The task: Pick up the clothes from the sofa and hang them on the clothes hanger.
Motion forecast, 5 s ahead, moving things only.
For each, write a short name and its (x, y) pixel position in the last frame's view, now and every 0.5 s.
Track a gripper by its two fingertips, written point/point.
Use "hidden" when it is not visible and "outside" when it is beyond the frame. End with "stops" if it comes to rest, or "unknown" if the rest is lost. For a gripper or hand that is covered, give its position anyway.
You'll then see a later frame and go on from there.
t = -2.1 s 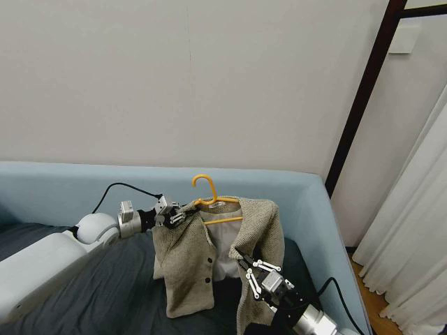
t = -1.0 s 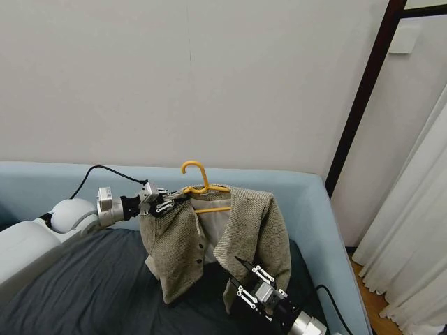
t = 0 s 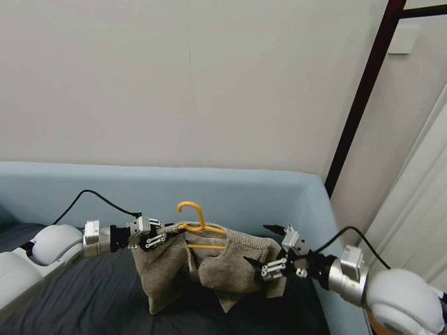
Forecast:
beige knit jacket: (207, 262) (206, 267) (205, 271) (206, 269) (208, 261) (221, 248) (233, 235) (235, 229) (236, 229) (236, 230) (239, 233)
yellow clothes hanger: (203, 232) (202, 242) (202, 248) (204, 242) (207, 225) (214, 201) (221, 178) (222, 165) (219, 167) (218, 170) (217, 172)
robot's left gripper: (181, 227)/(182, 229) (185, 237)/(185, 239) (182, 245)/(183, 247) (182, 241)/(183, 243) (175, 206)/(182, 219) (158, 175)/(180, 195) (161, 188)/(186, 202) (176, 190)/(200, 202) (187, 196)/(199, 201) (198, 200)/(198, 200) (199, 201)/(200, 201)
robot's right gripper: (265, 230)/(247, 257) (251, 226)/(237, 253) (241, 249)/(236, 262) (238, 255)/(237, 256) (242, 232)/(241, 234) (255, 192)/(254, 192) (259, 186)/(258, 187) (251, 190)/(250, 190) (247, 191)/(246, 192) stops

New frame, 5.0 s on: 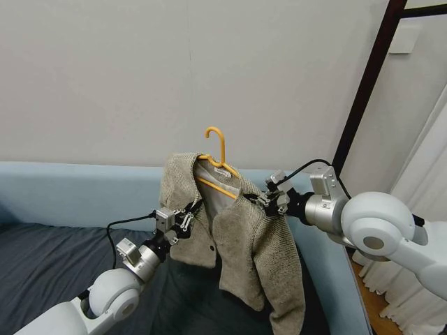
beige knit jacket: (239, 233) (235, 232) (262, 234) (298, 238) (291, 241) (307, 233) (358, 215) (390, 206) (409, 194) (398, 161) (379, 132)
yellow clothes hanger: (217, 172) (219, 169) (249, 167) (278, 172) (283, 179) (305, 166) (365, 132) (418, 125) (436, 118) (421, 91) (414, 57)
robot's left gripper: (199, 201)/(200, 201) (193, 209)/(197, 210) (174, 215)/(194, 222) (119, 234)/(150, 233) (103, 285)/(140, 279) stops
robot's right gripper: (248, 193)/(247, 194) (247, 191)/(246, 192) (278, 191)/(277, 192) (303, 196)/(302, 197) (307, 205)/(306, 205) (327, 195)/(325, 195) (386, 161)/(384, 161) (440, 154)/(438, 154) (446, 145)/(445, 145) (424, 121)/(422, 121) (426, 84)/(424, 84)

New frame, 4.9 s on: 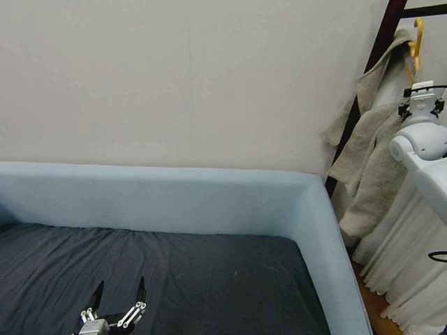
beige knit jacket: (377, 133) (388, 131) (376, 136) (364, 128) (373, 128) (371, 127) (372, 132) (374, 139) (373, 138) (374, 131) (374, 125)
yellow clothes hanger: (413, 61) (415, 45) (404, 48) (400, 40) (407, 33) (409, 38) (412, 42) (415, 46) (410, 52) (407, 56) (405, 57)
robot's right gripper: (423, 90)/(421, 90) (427, 72)/(425, 72) (411, 71)/(409, 72) (398, 66)/(396, 66) (398, 63)/(396, 63) (399, 71)/(398, 71) (407, 66)/(406, 66) (404, 72)/(399, 72) (417, 59)/(386, 63) (353, 139)/(322, 140) (356, 217)/(324, 223)

